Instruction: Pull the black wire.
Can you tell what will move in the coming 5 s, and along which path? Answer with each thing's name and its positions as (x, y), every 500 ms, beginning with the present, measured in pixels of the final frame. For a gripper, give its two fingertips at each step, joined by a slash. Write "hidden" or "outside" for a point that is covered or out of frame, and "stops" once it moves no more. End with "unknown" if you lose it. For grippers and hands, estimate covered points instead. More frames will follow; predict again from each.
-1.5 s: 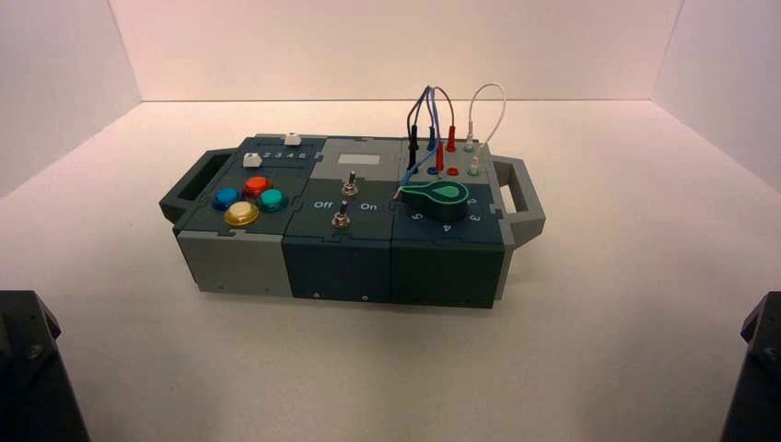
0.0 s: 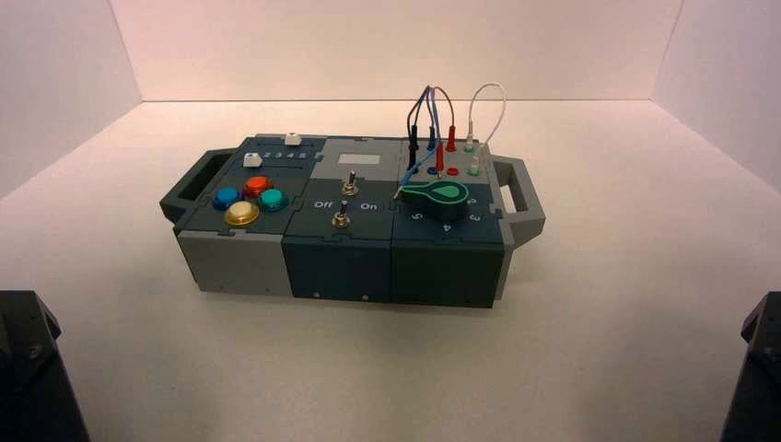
left gripper: outside outside (241, 23)/(244, 21) (262, 44)/(266, 42) (289, 72)/(292, 69) (326, 76)/(330, 73) (351, 114)/(356, 110) (378, 133)/(383, 129) (373, 127)/(397, 133) (377, 154)/(405, 162) (392, 144)/(419, 152)
right gripper: outside outside outside outside (613, 7)/(610, 2) (576, 33)/(572, 25) (557, 55)/(553, 46) (553, 62)/(548, 54) (543, 76)/(538, 67) (537, 81)/(531, 71) (537, 80)/(531, 70)

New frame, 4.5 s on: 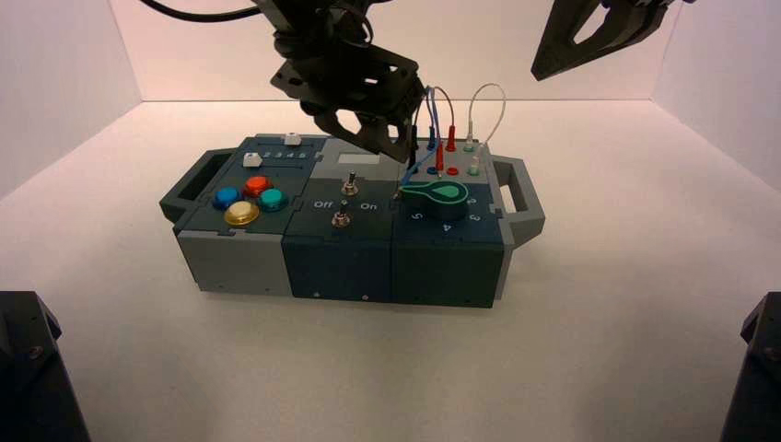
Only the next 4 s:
left gripper: (377, 154)/(405, 162) (392, 144)/(419, 152) (398, 140)/(423, 149) (400, 146)/(423, 154) (400, 151)/(422, 159) (405, 153)/(420, 160) (410, 155)/(419, 160) (411, 155)/(417, 159) (412, 128)/(418, 131)

